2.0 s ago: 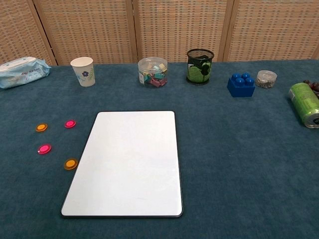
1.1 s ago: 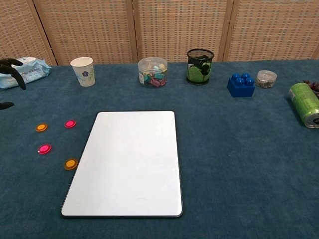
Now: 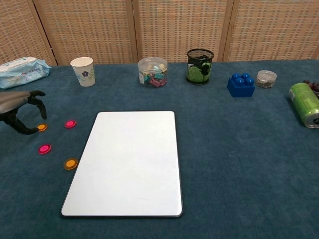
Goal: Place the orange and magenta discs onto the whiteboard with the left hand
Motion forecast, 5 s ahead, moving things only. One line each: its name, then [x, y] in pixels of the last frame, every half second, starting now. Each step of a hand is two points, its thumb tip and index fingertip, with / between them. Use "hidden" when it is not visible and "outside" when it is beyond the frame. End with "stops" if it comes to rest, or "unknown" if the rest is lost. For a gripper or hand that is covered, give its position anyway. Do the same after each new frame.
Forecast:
orange disc: [42, 127] [42, 127] [40, 126] [79, 112] [106, 117] [112, 117] stops
left robot hand: [38, 129]/[45, 118] [41, 132]/[47, 122] [40, 131]/[45, 121] [78, 117]/[83, 108] [106, 122]/[111, 112] [104, 121]/[117, 93] [79, 142]/[96, 120] [66, 160]/[82, 142] [63, 169]/[79, 151] [65, 171]/[79, 156] [66, 172]/[78, 160]

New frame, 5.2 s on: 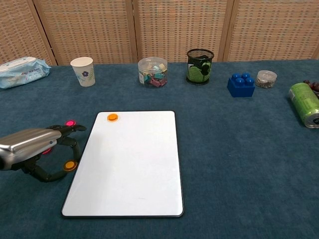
orange disc: [70, 166] [73, 147] [95, 124] [121, 113] [125, 114] [128, 118] stops
magenta disc: [70, 124] [70, 124] [70, 124] [70, 124] [70, 124] [70, 124] [70, 124] [70, 124] [70, 124] [70, 124] [77, 120]
left robot hand: [66, 173]/[77, 161] [70, 154]/[79, 142] [94, 131]/[99, 120] [121, 120]/[124, 110] [125, 120]/[128, 110] [122, 119]/[129, 105] [96, 121]/[105, 104] [64, 126]/[73, 112] [64, 128]/[73, 115] [67, 130]/[74, 119] [75, 125]/[80, 116]

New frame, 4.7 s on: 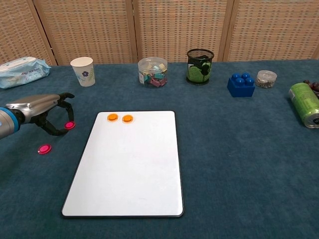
magenta disc: [70, 125] [81, 118] [97, 121] [107, 125] stops
magenta disc: [44, 149] [44, 149] [44, 149] [44, 149] [44, 149] [44, 149] [44, 149] [44, 149] [44, 149] [45, 150] [86, 130]
left robot hand: [68, 130]/[72, 121] [79, 123]/[84, 114] [95, 126]/[100, 117] [104, 129]/[110, 118] [102, 128]/[111, 109] [80, 134]/[93, 109] [43, 149]/[54, 133] [33, 154]/[44, 139] [40, 156]/[50, 142] [42, 157]/[49, 145] [84, 136]/[90, 125]

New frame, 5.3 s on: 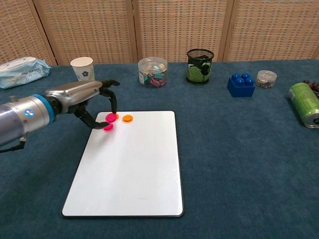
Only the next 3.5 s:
magenta disc: [111, 118] [125, 125] [122, 126] [122, 127] stops
left robot hand: [109, 123]/[115, 113] [123, 130]/[128, 120] [120, 131]/[125, 121] [121, 132]/[125, 122] [122, 133]/[126, 123] [123, 128]/[131, 113] [92, 111]/[104, 71] [44, 97]/[56, 34]

